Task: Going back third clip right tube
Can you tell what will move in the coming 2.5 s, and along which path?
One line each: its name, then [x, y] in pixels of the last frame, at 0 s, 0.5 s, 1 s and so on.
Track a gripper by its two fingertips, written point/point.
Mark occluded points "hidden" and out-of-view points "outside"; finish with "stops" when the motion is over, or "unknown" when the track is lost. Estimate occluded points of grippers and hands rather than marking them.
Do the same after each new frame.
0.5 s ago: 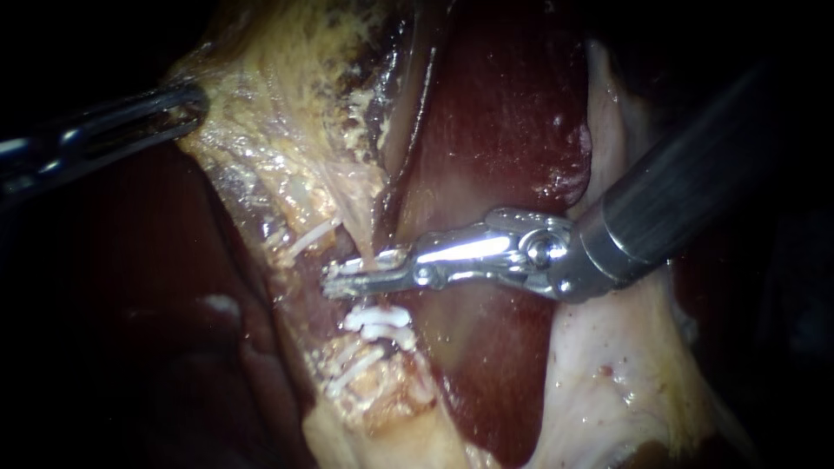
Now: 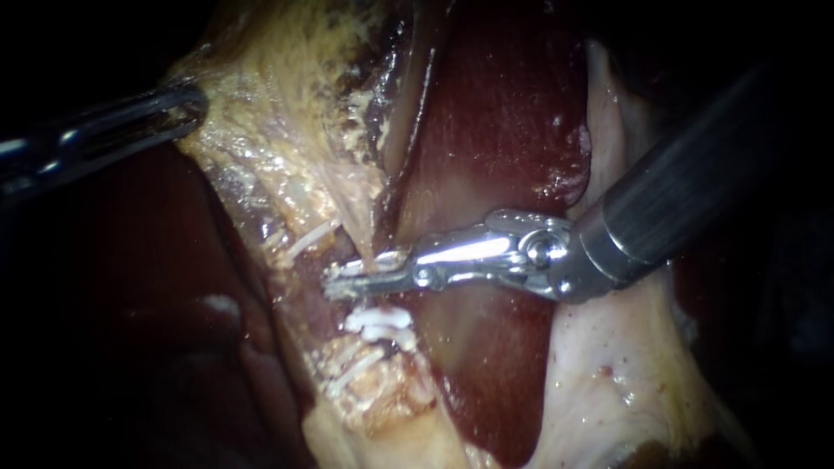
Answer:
white surgical clip: [366, 268] [369, 262] [370, 259] [371, 261] [390, 263] [411, 263]
yellowish gallbladder with ducts: [304, 128] [304, 127] [305, 128] [308, 130] [333, 132] [364, 134]
left gripper: [202, 91]/[205, 111] [200, 92]/[203, 112] [201, 94]/[204, 114] [205, 98]/[209, 118] [254, 107]/[259, 128] [315, 118]/[319, 138]
right gripper: [328, 270]/[325, 289] [363, 251]/[342, 298] [407, 231]/[385, 299] [468, 209]/[467, 287] [493, 201]/[500, 284] [493, 203]/[500, 285]

